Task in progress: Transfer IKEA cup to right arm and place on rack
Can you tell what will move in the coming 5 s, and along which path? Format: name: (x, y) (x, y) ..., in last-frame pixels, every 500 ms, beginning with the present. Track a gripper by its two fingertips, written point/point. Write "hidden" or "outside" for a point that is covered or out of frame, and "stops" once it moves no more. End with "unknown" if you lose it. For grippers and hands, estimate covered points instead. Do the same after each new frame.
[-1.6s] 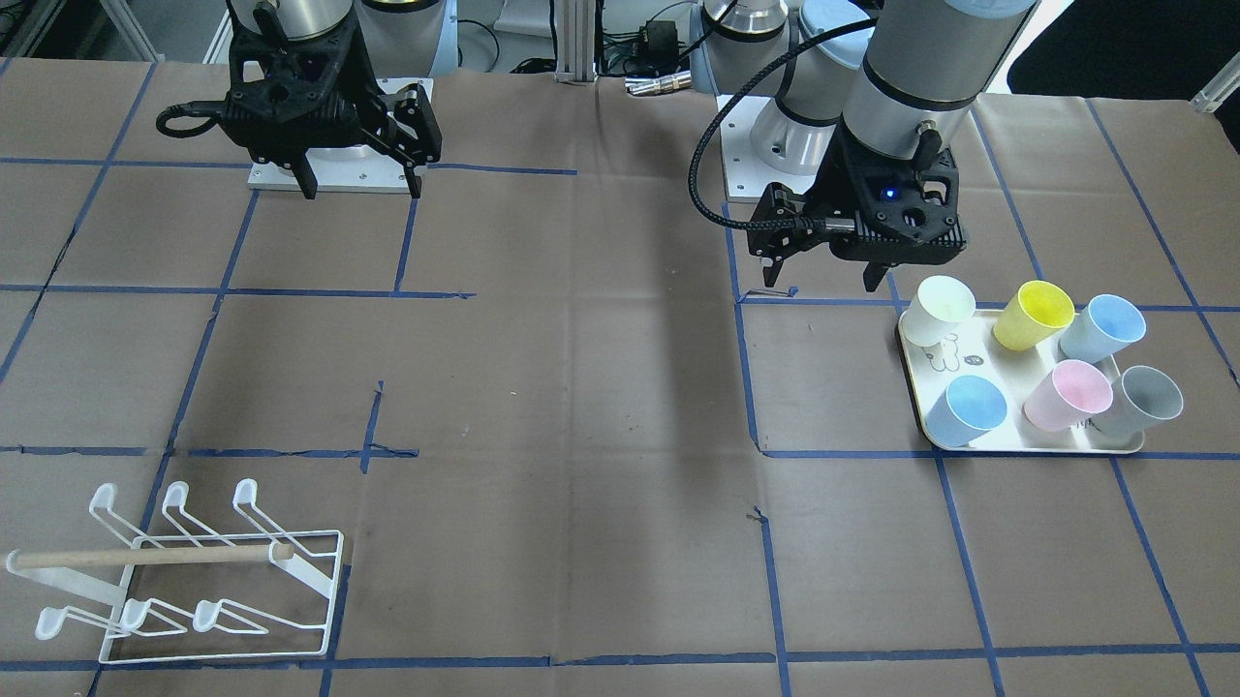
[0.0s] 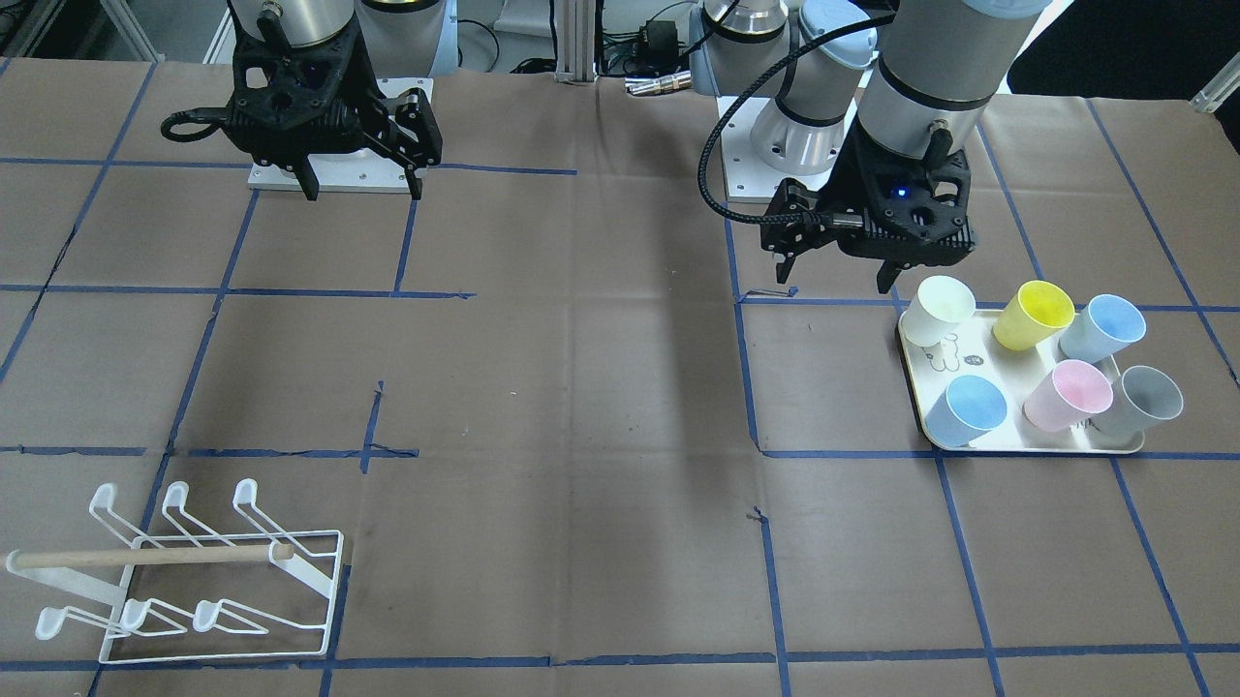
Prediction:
light blue cup: (965, 410) (965, 410) (965, 410) (965, 410) (965, 410) (965, 410) (965, 412) (965, 416) (998, 378) (1031, 340) (1003, 350)
robot's left gripper: (877, 286)/(786, 277) (1012, 305)/(925, 295) (1057, 307)/(979, 301) (1021, 348)/(948, 344) (1002, 396)/(933, 394) (977, 403)/(912, 401) (972, 402)/(915, 400) (948, 404)/(942, 404) (965, 380)/(964, 380) (1017, 314)/(1015, 314) (988, 327)/(986, 327)
robot's right gripper: (414, 195)/(321, 195) (414, 194)/(321, 194) (415, 195)/(321, 196) (415, 196)/(322, 197) (415, 198)/(322, 198) (415, 199)/(322, 200) (415, 199)/(322, 200) (415, 199)/(322, 200) (417, 204)/(324, 206) (437, 253)/(345, 257) (501, 278)/(428, 287)

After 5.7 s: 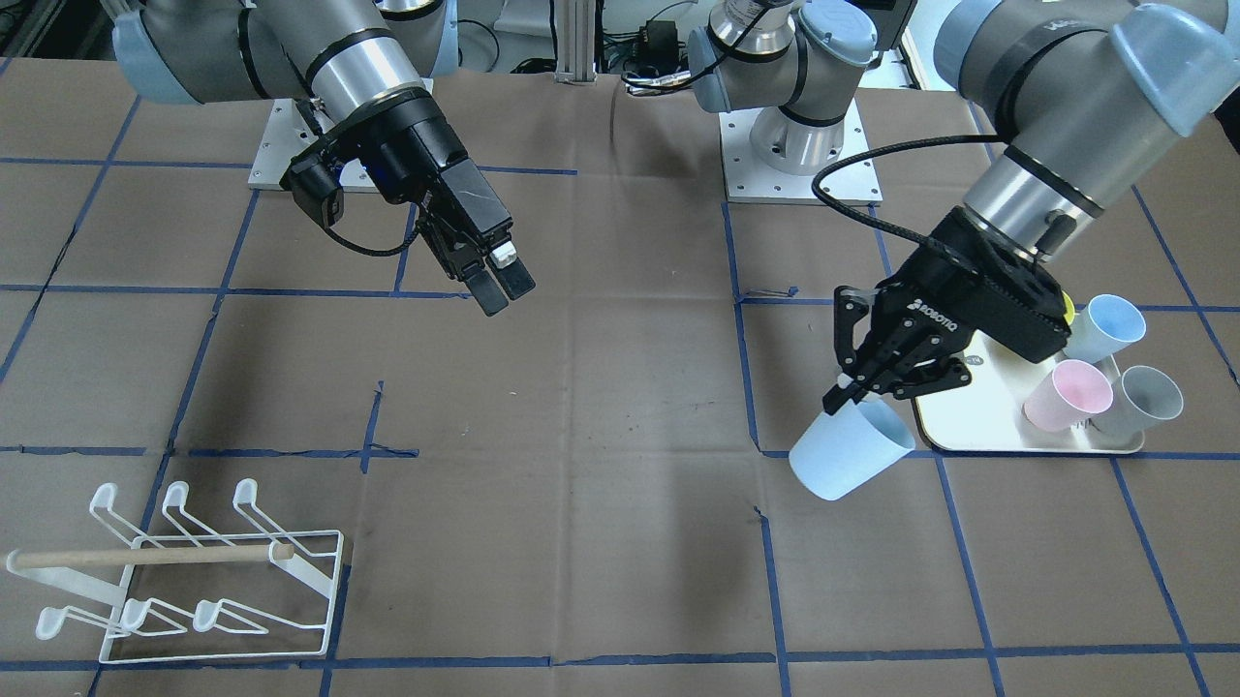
light blue cup: (851, 447) (776, 431) (701, 415) (656, 408) (622, 405) (611, 403) stops
robot's left gripper: (835, 409)/(833, 407) (734, 400)/(732, 399) (677, 367)/(675, 366) (627, 363)/(626, 361) (603, 363)/(601, 361) stops
robot's right gripper: (522, 294)/(499, 309) (522, 324)/(522, 339) (516, 360)/(517, 367) (525, 369)/(525, 371) (533, 384)/(533, 383) (560, 405)/(557, 401) (582, 415)/(574, 409) (600, 423)/(589, 415) (600, 424)/(589, 415) (602, 424)/(593, 414) (606, 430)/(599, 421)

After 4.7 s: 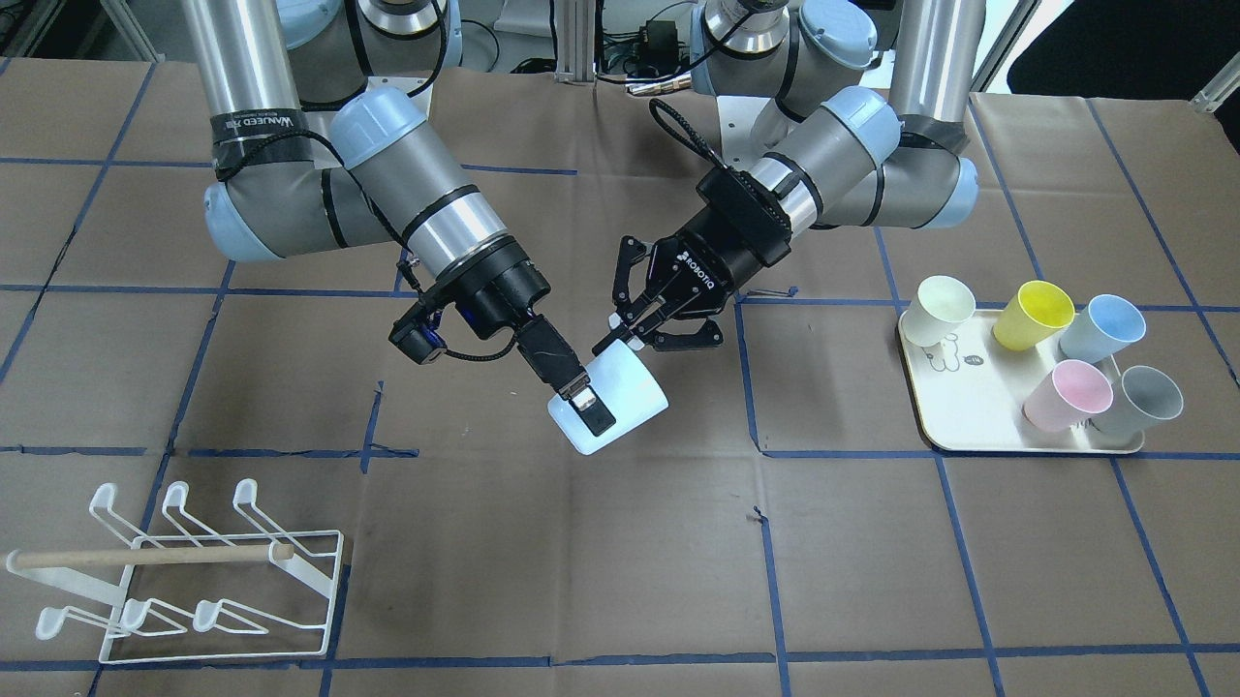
light blue cup: (608, 399) (610, 397) (612, 395) (584, 411) (488, 465) (315, 523) (215, 562) (165, 589) (155, 606) (171, 616) (183, 621)
robot's left gripper: (597, 357)/(595, 355) (597, 357)/(595, 356) (618, 372)/(580, 328) (659, 375)/(593, 304) (756, 382)/(682, 315) (825, 406)/(746, 356) (853, 373)/(765, 355) (888, 278)/(796, 275) (891, 256)/(800, 254) (897, 251)/(808, 249) (962, 223)/(886, 222)
robot's right gripper: (602, 424)/(594, 414) (608, 430)/(601, 422) (609, 428)/(602, 420) (588, 442)/(582, 435) (488, 494)/(474, 496) (332, 547)/(283, 560) (212, 587)/(135, 596) (163, 612)/(77, 617) (181, 630)/(100, 634) (194, 639)/(117, 642) (205, 644)/(130, 646)

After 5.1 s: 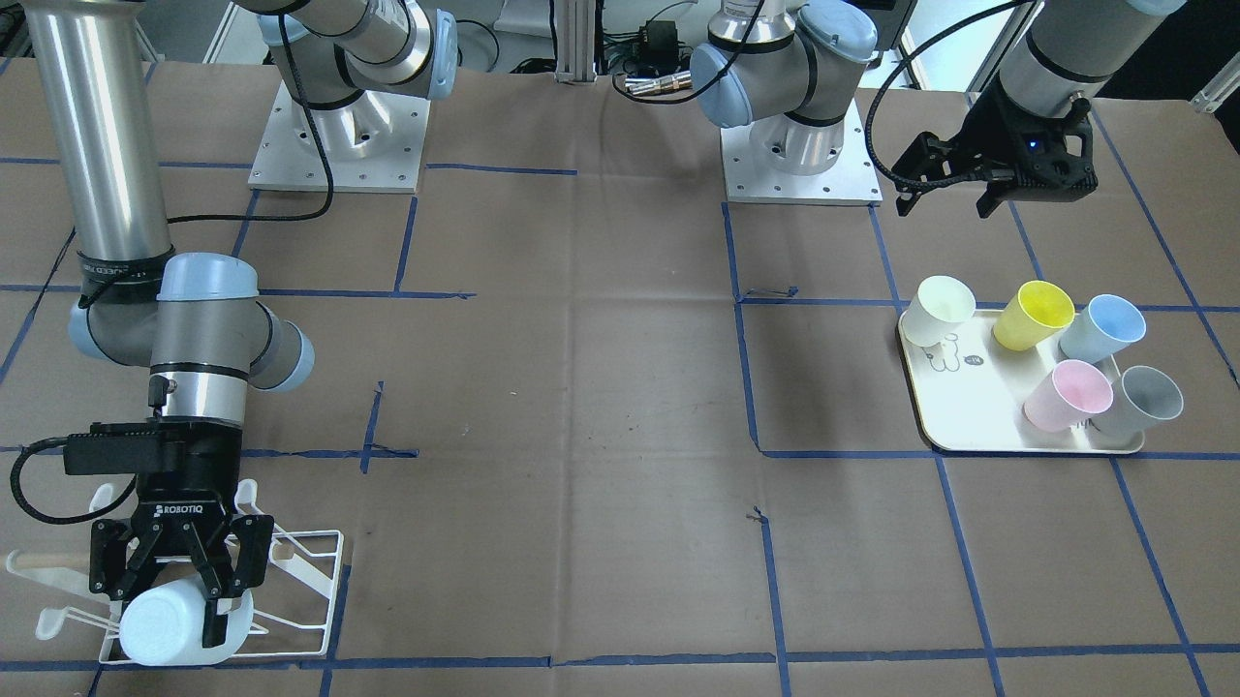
light blue cup: (186, 622) (213, 626) (224, 627) stops
white cup: (938, 310) (938, 310) (938, 310) (938, 310) (938, 310) (938, 310) (939, 311) (949, 314) (1012, 305) (1052, 315) (1075, 346)
robot's left gripper: (974, 213)/(901, 212) (995, 203)/(926, 203) (1000, 235)/(932, 233) (976, 269)/(912, 268) (953, 291)/(893, 290) (942, 294)/(883, 293) (942, 295)/(891, 294) (925, 301)/(923, 301) (985, 290)/(983, 290) (1058, 235)/(1055, 235) (1044, 318)/(1041, 318)
robot's right gripper: (206, 644)/(132, 646) (219, 634)/(120, 636) (193, 622)/(85, 626) (165, 558)/(33, 575) (210, 478)/(89, 515) (299, 437)/(230, 493) (392, 437)/(366, 477) (427, 430)/(424, 456) (472, 416)/(463, 442) stops

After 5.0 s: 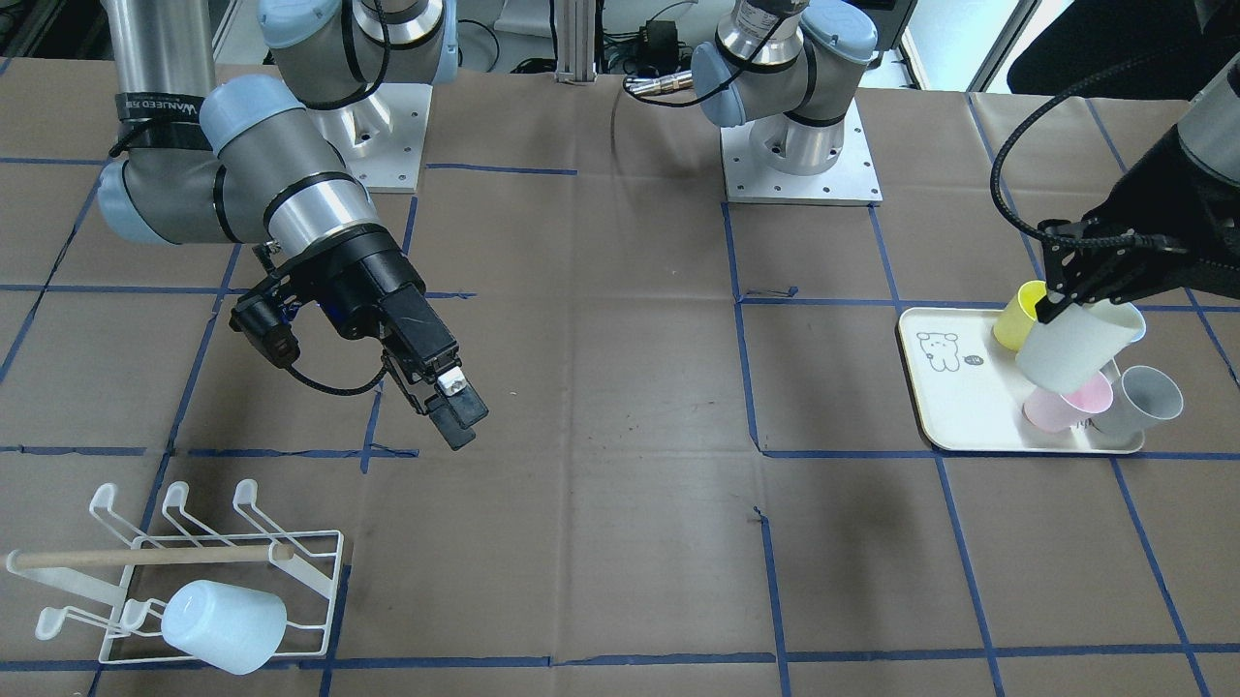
white cup: (1079, 343) (968, 429) (858, 475) (753, 423) (674, 385) (644, 383) (628, 383) stops
robot's left gripper: (1046, 314)/(1043, 313) (963, 432)/(961, 431) (818, 443)/(815, 441) (692, 391)/(689, 389) (653, 357)/(651, 355) (618, 357)/(615, 355) (607, 357)/(604, 356) stops
robot's right gripper: (475, 420)/(466, 441) (466, 424)/(459, 443) (458, 428)/(463, 440) (459, 429)/(465, 440) (463, 430)/(468, 440) (519, 415)/(515, 422) (561, 397)/(551, 399) (570, 395)/(559, 393) (552, 407)/(547, 398) (555, 407)/(558, 392) (574, 399)/(575, 386)

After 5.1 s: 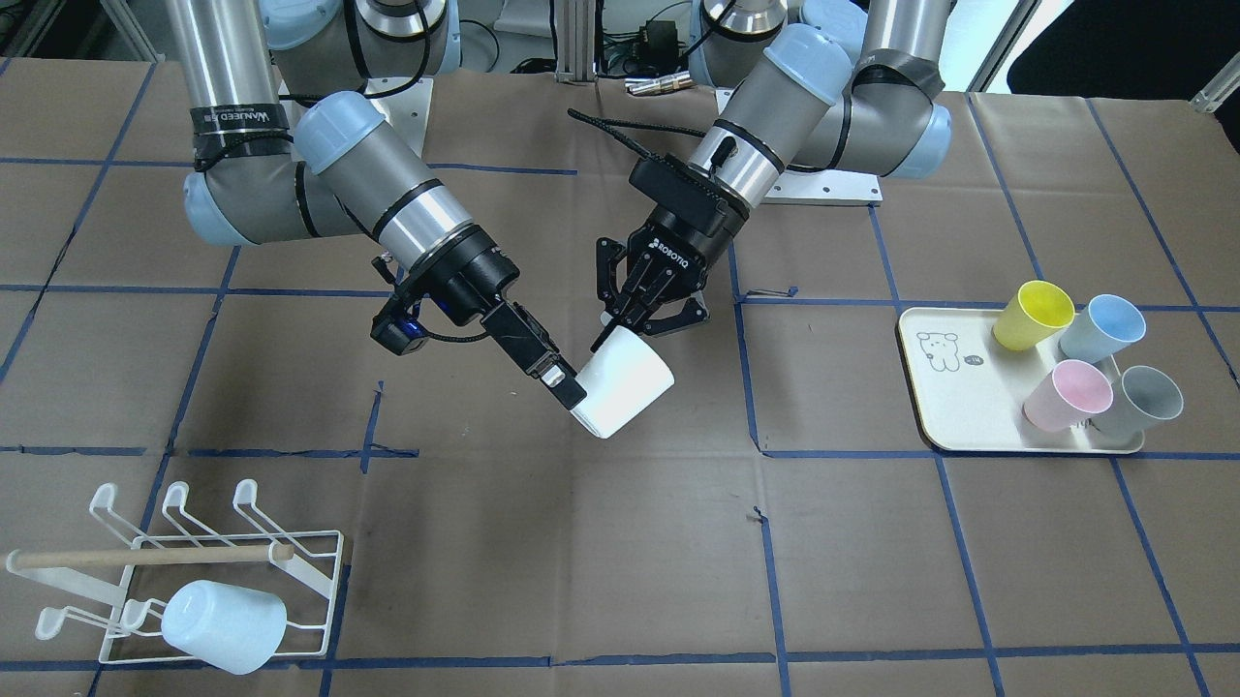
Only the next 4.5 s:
white cup: (620, 383) (619, 383) (618, 383) (619, 383) (620, 383) (620, 383) (621, 382) (622, 381) (537, 420) (403, 477)
robot's left gripper: (600, 356)/(597, 354) (600, 356)/(597, 354) (600, 356)/(597, 355) (600, 356)/(597, 354) (600, 355)/(597, 353) (600, 354)/(597, 353) (612, 362)/(586, 341) (660, 356)/(588, 304) (756, 313)/(675, 267) (840, 271)/(754, 232)
robot's right gripper: (577, 399)/(577, 387) (587, 398)/(585, 386) (600, 397)/(595, 384) (606, 402)/(600, 388) (614, 408)/(607, 393) (620, 407)/(613, 396) (621, 405)/(614, 395) (620, 406)/(614, 396) (563, 446)/(562, 438) (416, 501)/(408, 510)

